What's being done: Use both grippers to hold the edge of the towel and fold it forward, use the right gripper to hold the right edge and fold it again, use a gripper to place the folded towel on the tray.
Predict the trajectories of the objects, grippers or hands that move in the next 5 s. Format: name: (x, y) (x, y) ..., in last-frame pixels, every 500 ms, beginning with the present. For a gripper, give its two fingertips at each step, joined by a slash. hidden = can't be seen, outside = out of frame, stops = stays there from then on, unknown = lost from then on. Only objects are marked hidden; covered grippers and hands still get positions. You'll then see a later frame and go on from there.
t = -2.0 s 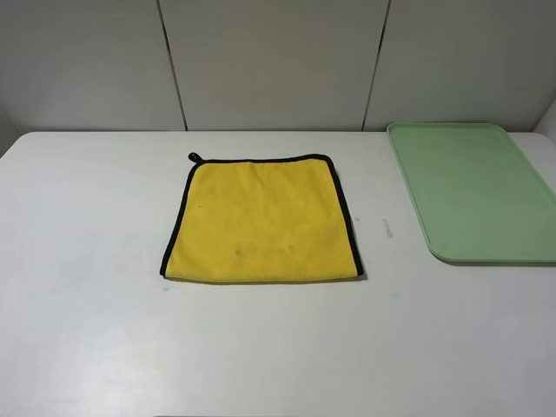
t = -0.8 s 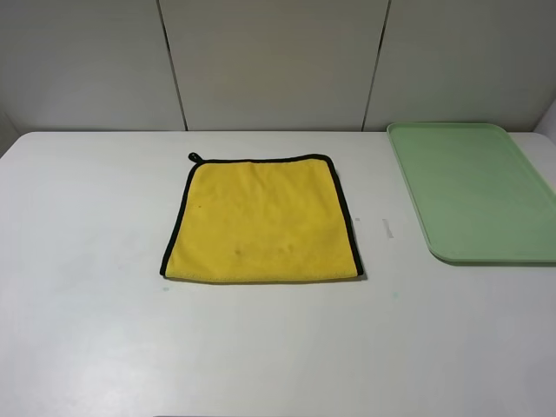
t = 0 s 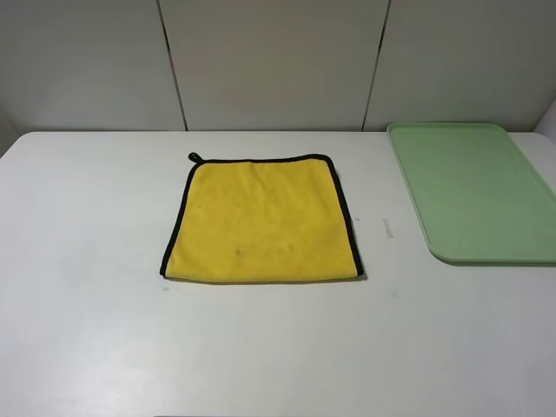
left gripper: outside outside (27, 304)/(11, 229) (95, 278)/(79, 203) (141, 270)/(137, 198) (164, 270)/(171, 208) (177, 272)/(188, 213) (181, 269)/(193, 208) (182, 269)/(194, 207) (181, 270)/(193, 209) (181, 271)/(188, 223)
right gripper: outside (510, 229)/(540, 153) (440, 237)/(468, 160) (410, 251)/(415, 180) (398, 255)/(399, 189) (387, 264)/(390, 202) (375, 262)/(378, 200) (352, 274)/(355, 210) (326, 289)/(331, 226) (332, 279)/(335, 226) (342, 272)/(340, 228)

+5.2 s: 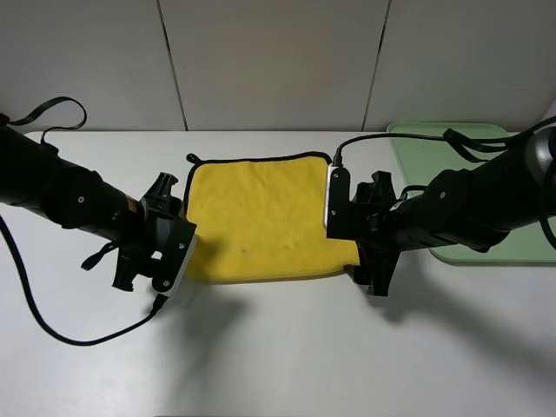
yellow towel with black trim: (262, 220) (265, 221) (267, 223) (261, 215) (256, 217) (254, 222) (249, 223) (241, 223) stops
left gripper: (181, 271)/(186, 228) (183, 267)/(186, 241) (185, 264)/(186, 255) (171, 229)/(172, 224) (152, 217)/(153, 211) (137, 211)/(138, 205) (157, 203)/(158, 197) (159, 199)/(160, 194) (147, 203)/(148, 197) (148, 204)/(151, 195) (148, 207)/(156, 191)
right gripper: (345, 269)/(342, 228) (346, 273)/(345, 247) (347, 276)/(347, 266) (343, 245)/(343, 238) (341, 233)/(343, 227) (341, 225)/(344, 218) (323, 208)/(325, 202) (311, 197)/(313, 191) (314, 190)/(316, 184) (316, 190)/(316, 180) (317, 195)/(311, 180)

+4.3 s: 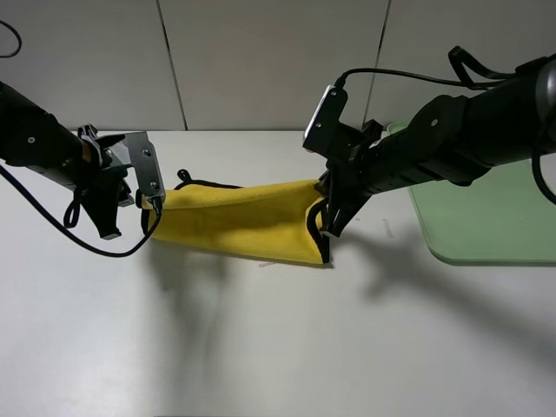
left gripper: (148, 203)/(149, 196) (148, 206)/(154, 193) (148, 208)/(159, 189) (147, 208)/(162, 181) (133, 192)/(145, 160) (84, 157)/(90, 143) outside outside outside outside outside
right gripper: (315, 188)/(318, 181) (317, 193)/(313, 180) (318, 198)/(308, 179) (318, 203)/(303, 181) (315, 207)/(299, 187) stops

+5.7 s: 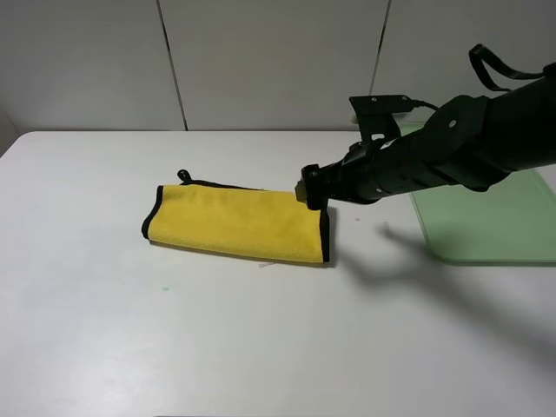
yellow towel with black trim: (238, 222) (238, 222) (238, 222) (243, 223) (247, 224) (277, 223) (326, 219) (355, 217) (346, 215) (322, 215) (318, 217)
right gripper: (307, 207)/(296, 191) (312, 242)/(304, 223) (301, 245)/(291, 226) (293, 240)/(286, 227) (289, 238)/(286, 230) (326, 229)/(319, 218) (386, 210)/(373, 196) (413, 193)/(395, 175) (381, 178)/(361, 155) (331, 177)/(308, 158) (313, 183)/(291, 165)

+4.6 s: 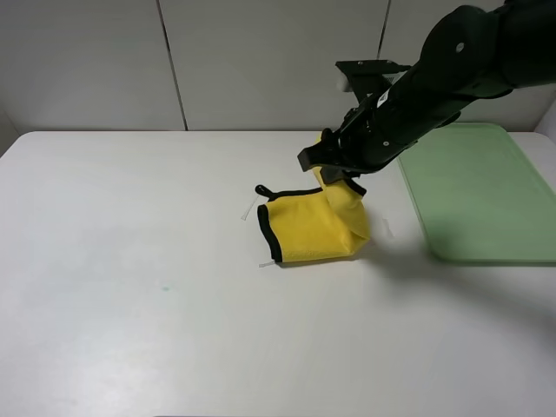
yellow towel with black trim: (320, 215) (317, 218) (315, 221) (313, 224) (313, 224) (313, 224) (313, 224) (315, 224) (322, 224) (328, 223) (377, 211)
right gripper: (324, 181)/(300, 162) (310, 184)/(289, 166) (296, 187)/(278, 170) (286, 191)/(272, 174) (311, 193)/(298, 180) (337, 195)/(324, 186) (333, 214)/(322, 204) (332, 221)/(319, 207) (338, 221)/(317, 203) (346, 220)/(323, 200) (396, 196)/(376, 172)

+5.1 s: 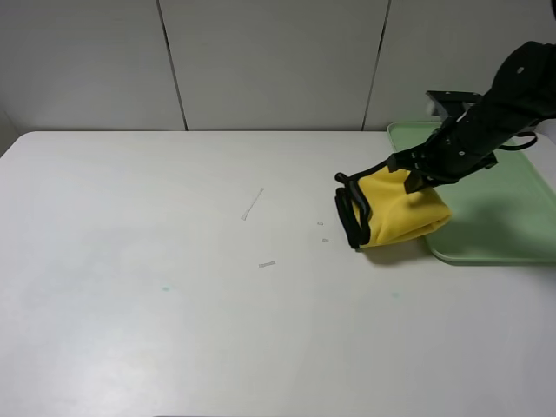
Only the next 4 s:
yellow towel with black trim: (389, 208) (451, 204) (492, 202) (491, 205) (490, 208) stops
right gripper: (407, 190)/(388, 165) (468, 189)/(449, 164) (510, 185)/(491, 161) (509, 173)/(496, 155) (508, 161)/(501, 149) (519, 164)/(515, 152) (523, 210)/(521, 193) (524, 259)/(521, 236) outside

